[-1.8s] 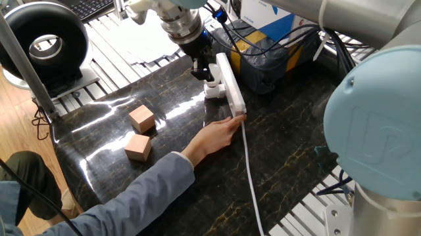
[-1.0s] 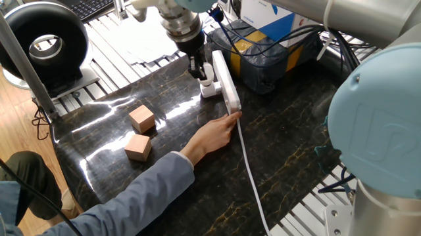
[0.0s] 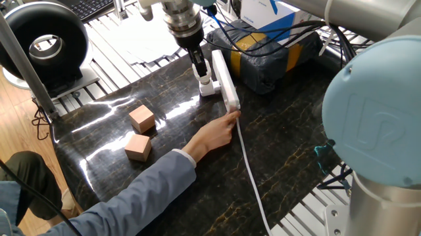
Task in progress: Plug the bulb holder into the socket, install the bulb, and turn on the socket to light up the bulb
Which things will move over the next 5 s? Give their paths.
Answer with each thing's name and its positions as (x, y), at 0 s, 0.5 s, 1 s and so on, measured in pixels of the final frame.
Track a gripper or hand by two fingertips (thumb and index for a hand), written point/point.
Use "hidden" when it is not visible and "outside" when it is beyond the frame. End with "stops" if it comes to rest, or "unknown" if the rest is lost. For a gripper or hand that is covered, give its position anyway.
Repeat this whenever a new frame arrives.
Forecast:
hand on the right: (228, 113)/(239, 111) (226, 105)/(242, 106) (229, 104)/(243, 100) stops

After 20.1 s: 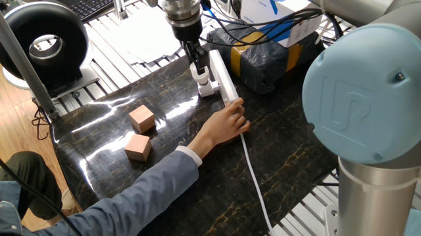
gripper: (200, 72)/(194, 65) (202, 72)/(197, 65) (203, 72)/(199, 65) (200, 73)/(198, 66) (197, 73)/(197, 66) (198, 72)/(199, 65) (195, 73)/(197, 66) (193, 75)/(196, 68) stops

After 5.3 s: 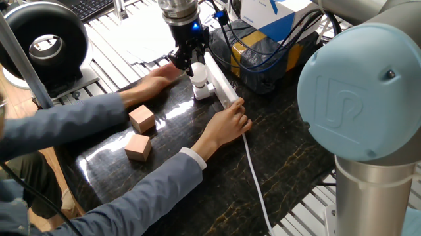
hand on the left: (176, 80)/(186, 64) (185, 78)/(197, 58) (185, 81)/(199, 60) stops
gripper: (191, 74)/(197, 69) (192, 74)/(198, 69) (192, 74)/(198, 69) (194, 73)/(200, 69) (192, 75)/(202, 68) (192, 76)/(204, 67) (192, 76)/(205, 65) (191, 76)/(204, 65) (190, 74)/(204, 62) (191, 63)/(193, 61) (178, 70)/(178, 70)

